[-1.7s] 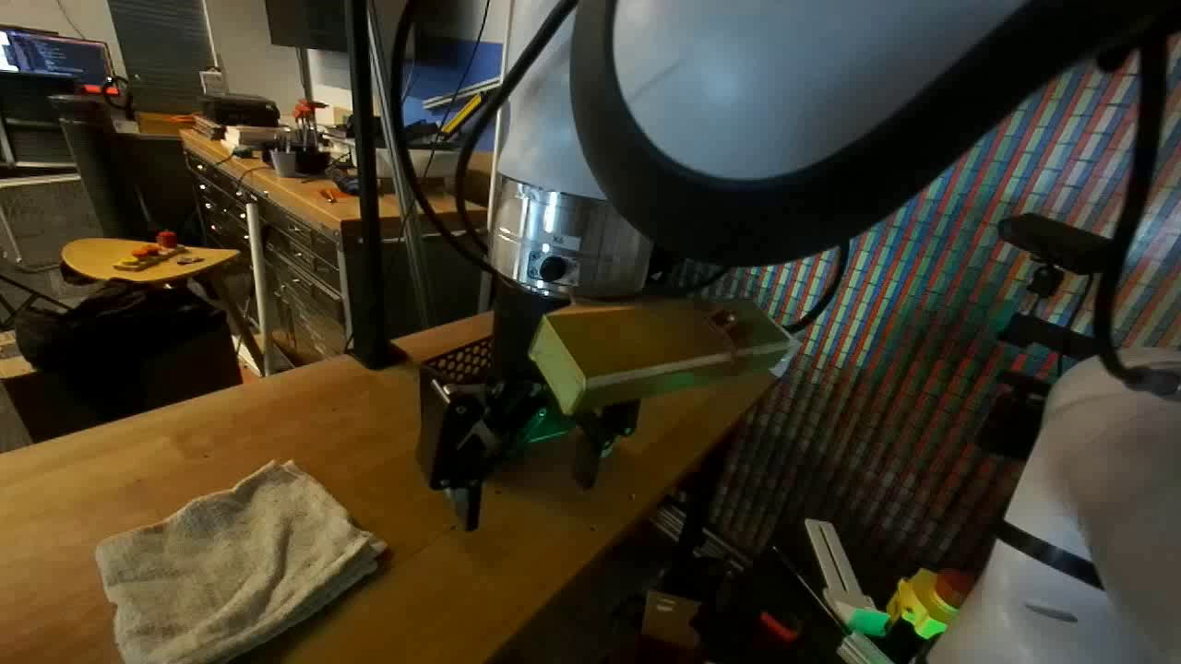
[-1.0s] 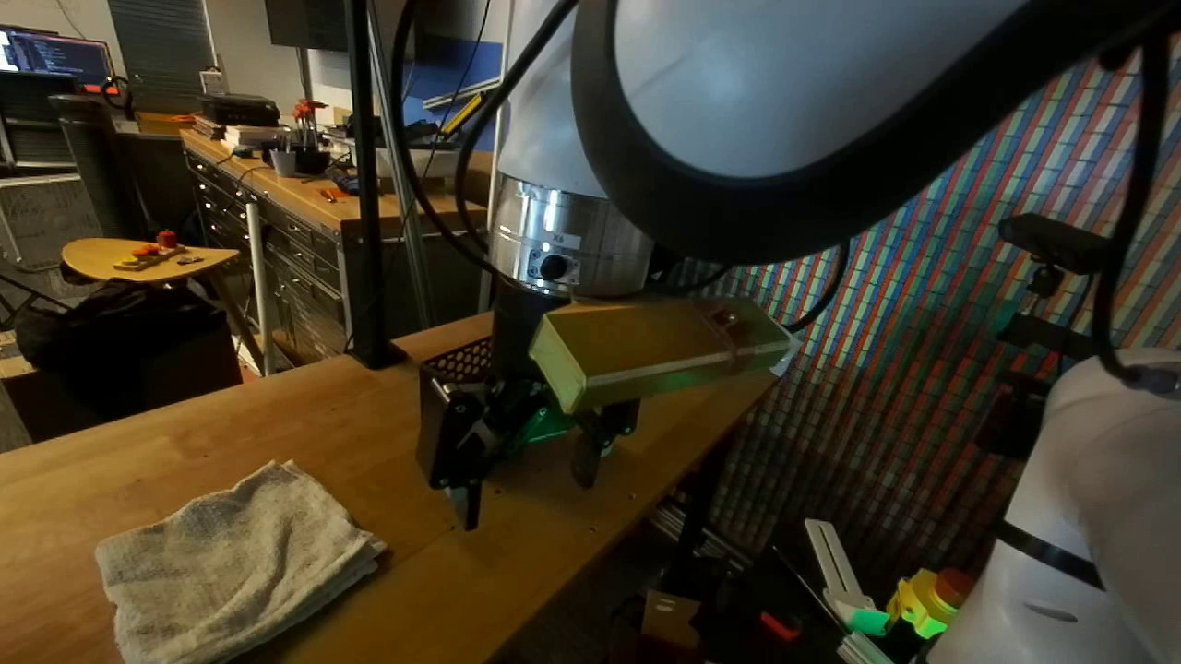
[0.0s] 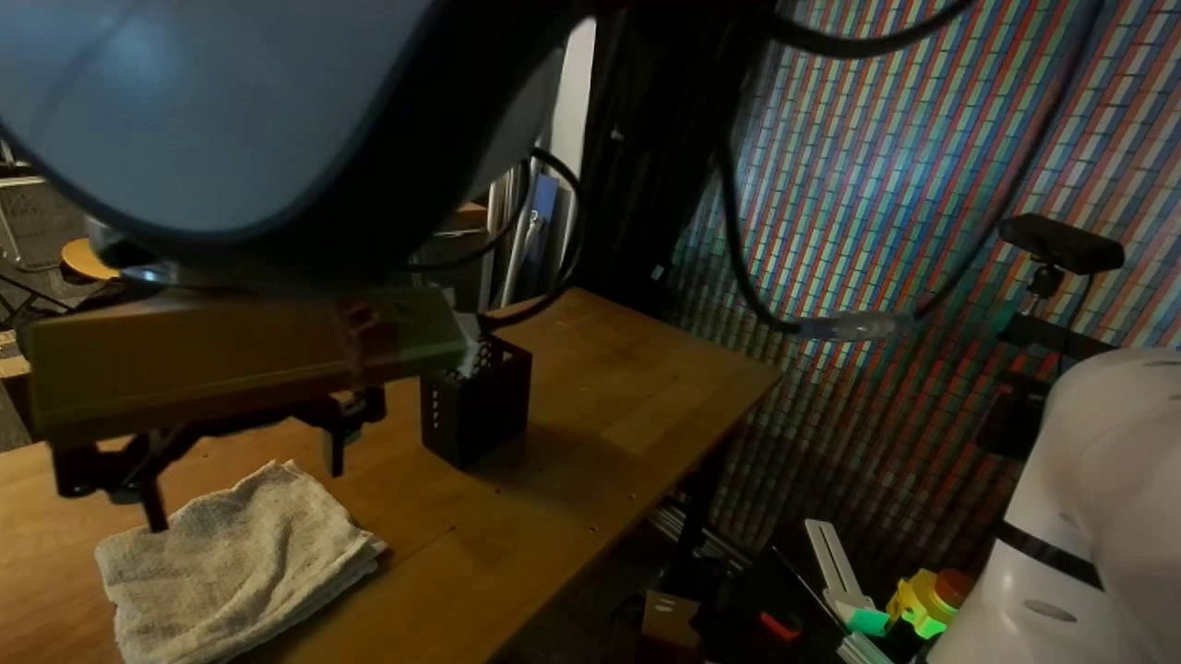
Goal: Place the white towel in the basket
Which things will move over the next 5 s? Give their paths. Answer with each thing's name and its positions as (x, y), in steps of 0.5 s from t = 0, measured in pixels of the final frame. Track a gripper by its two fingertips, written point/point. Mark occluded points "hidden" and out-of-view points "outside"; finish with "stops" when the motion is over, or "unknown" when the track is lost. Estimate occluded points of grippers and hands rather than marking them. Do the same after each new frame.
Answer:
white towel: (234, 566) (234, 566) (234, 566) (234, 566) (232, 575) (213, 608) (215, 618) (230, 614) (258, 575) (320, 443) (403, 364)
gripper: (329, 465)/(170, 512) (216, 395)/(71, 444) (227, 420)/(113, 475) (259, 472)/(168, 528) (269, 533)/(190, 596) (220, 604)/(164, 652) (177, 654)/(171, 659) (197, 654)/(197, 654) (224, 566)/(224, 566) (298, 413)/(298, 413) (394, 335)/(394, 335)

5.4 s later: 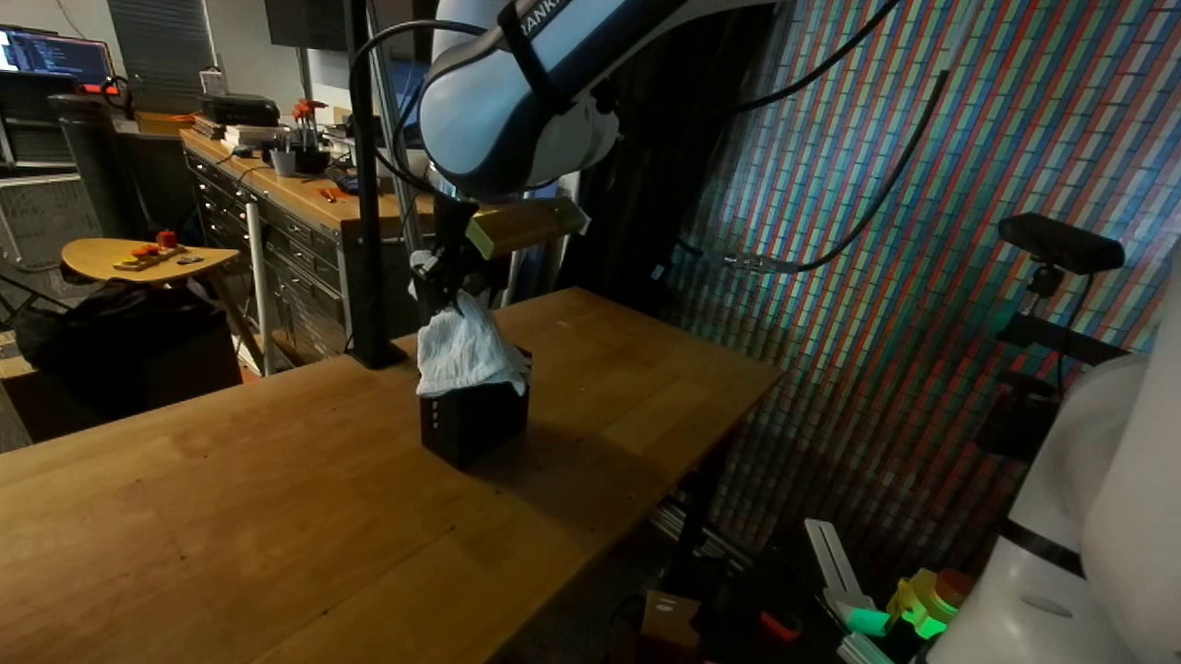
white towel: (467, 345) (479, 345) (477, 374) (471, 378) (465, 382) (458, 389) stops
black perforated basket: (476, 400) (476, 400) (476, 400) (471, 403) (465, 406) (458, 411) (450, 417) stops
gripper: (462, 320)/(462, 320) (480, 325)/(480, 325) (475, 373)/(475, 373) (457, 386)/(457, 386) (458, 388)/(454, 390) (468, 381)/(445, 393) (482, 367)/(432, 391) (484, 362)/(433, 386) (484, 350)/(439, 371) (472, 349)/(456, 357) (482, 335)/(444, 355)

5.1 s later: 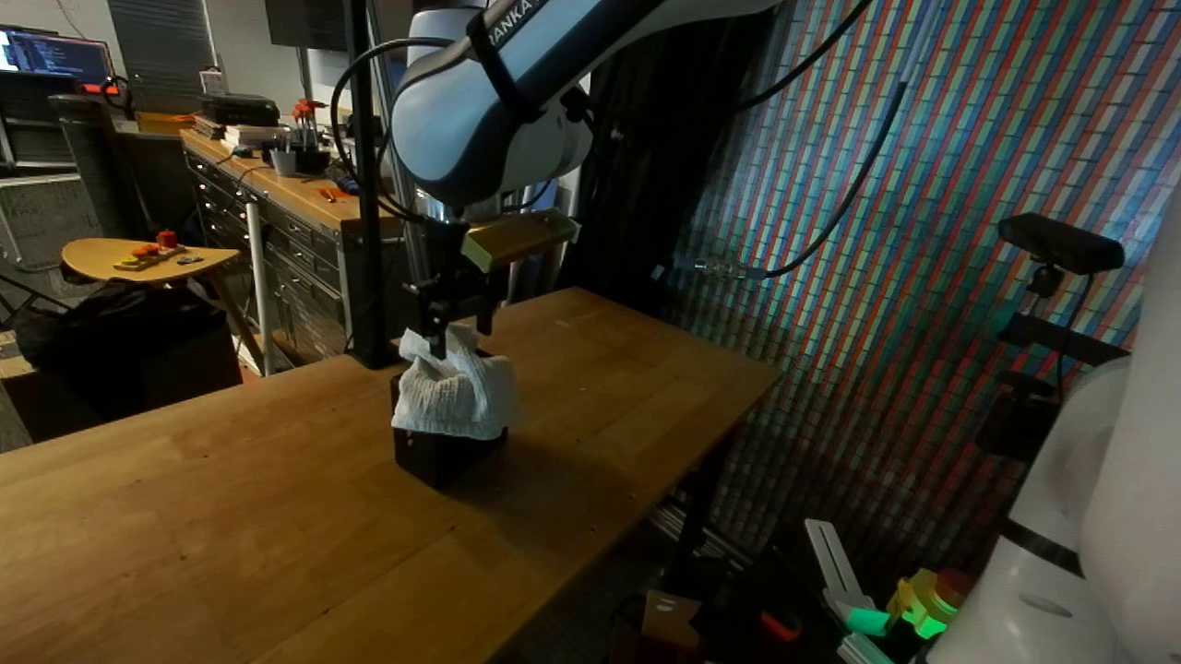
white towel: (452, 387) (452, 383) (452, 380) (452, 381) (452, 384) (453, 392) (454, 398) (449, 410) (443, 417) (438, 411) (434, 406)
black perforated basket: (448, 419) (448, 419) (448, 419) (448, 419) (448, 419) (449, 419) (451, 427) (450, 442) (444, 450) (441, 445) (439, 439)
gripper: (483, 333)/(442, 356) (477, 327)/(452, 342) (467, 293)/(466, 293) (458, 316)/(458, 317) (456, 351)/(455, 352) (454, 376)/(454, 377) (453, 405)/(453, 405) (449, 446)/(448, 446) (442, 459)/(441, 459) (440, 426)/(440, 426) (446, 386)/(446, 386)

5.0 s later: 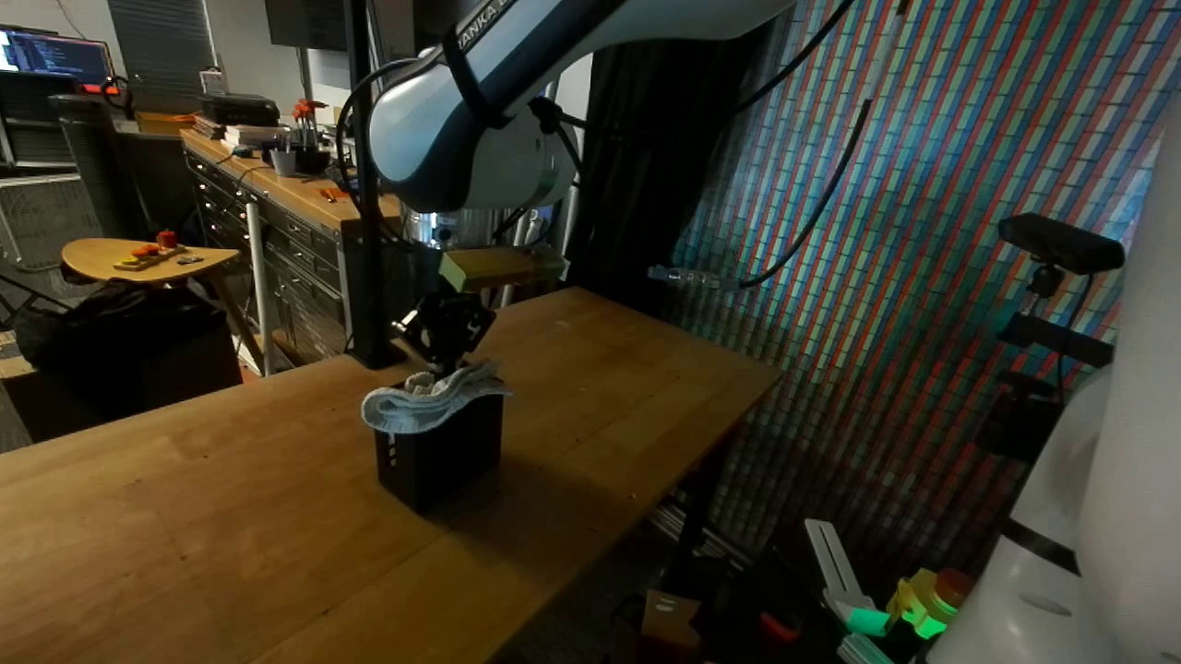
gripper: (446, 386)/(446, 386) (463, 360)/(462, 361) (472, 345)/(471, 345) (460, 378)/(459, 378) (467, 409)/(466, 409) (474, 436)/(473, 436) (476, 434)/(476, 434) (477, 427)/(476, 427) (472, 409)/(472, 409) (464, 395)/(463, 395) (446, 377)/(445, 377)

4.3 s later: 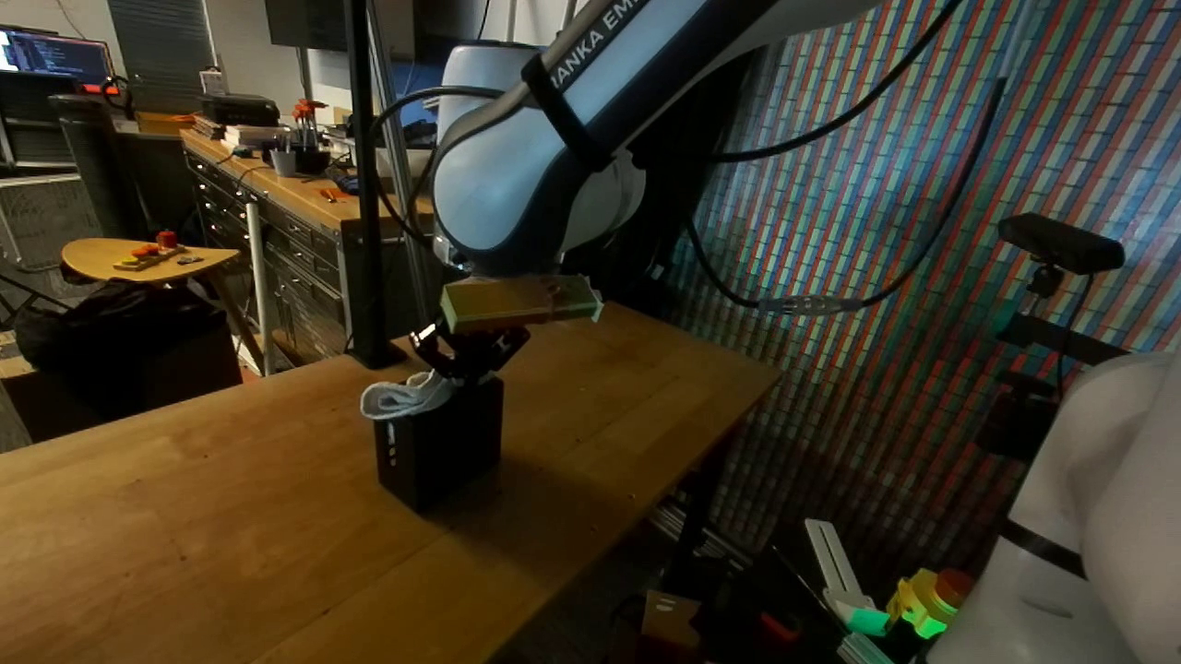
white towel: (426, 411) (426, 411) (426, 410) (426, 412) (425, 426) (424, 449) stops
black perforated basket: (439, 439) (439, 439) (439, 439) (436, 438) (431, 440) (428, 453) stops
gripper: (467, 398)/(466, 398) (453, 384)/(452, 384) (435, 375)/(435, 375) (431, 389)/(431, 389) (436, 412)/(435, 413) (431, 460)/(430, 460) (425, 476)/(425, 476) (422, 469)/(421, 469) (417, 405)/(417, 405) (409, 389)/(408, 389) (408, 416)/(408, 416)

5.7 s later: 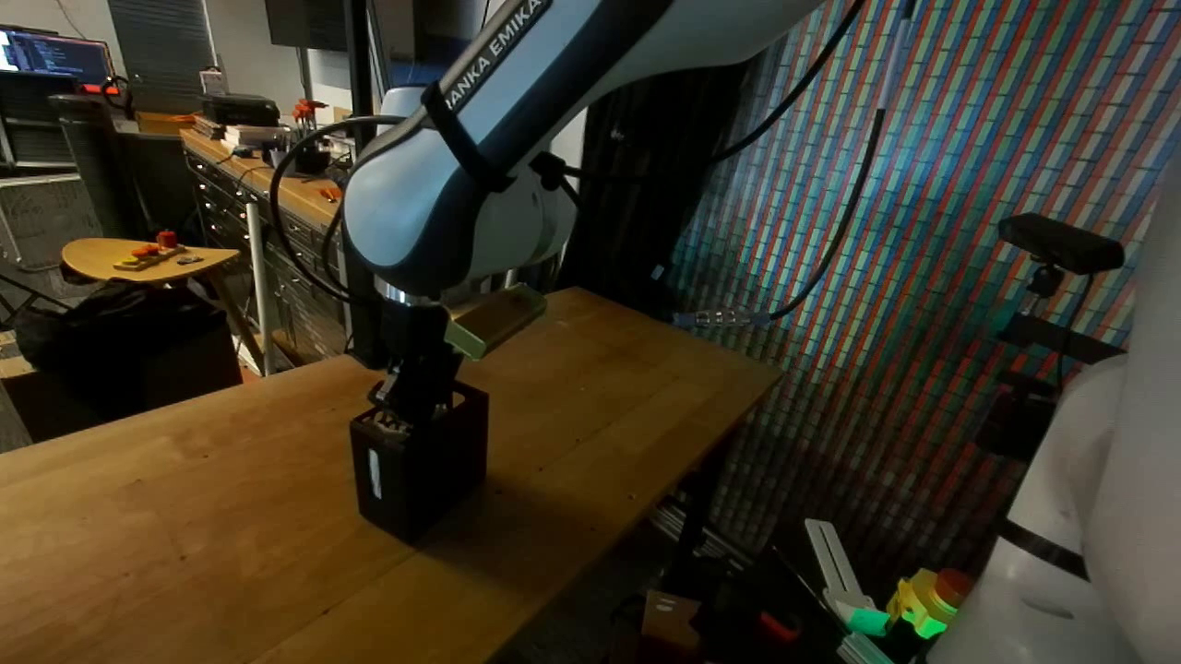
gripper: (418, 440)/(417, 440) (415, 435)/(415, 436) (410, 428)/(410, 428) (406, 406)/(406, 406) (381, 400)/(381, 400) (376, 409)/(375, 409) (380, 419)/(379, 419) (386, 431)/(385, 432) (406, 445)/(405, 445) (428, 455)/(428, 456) (429, 456)/(428, 456)

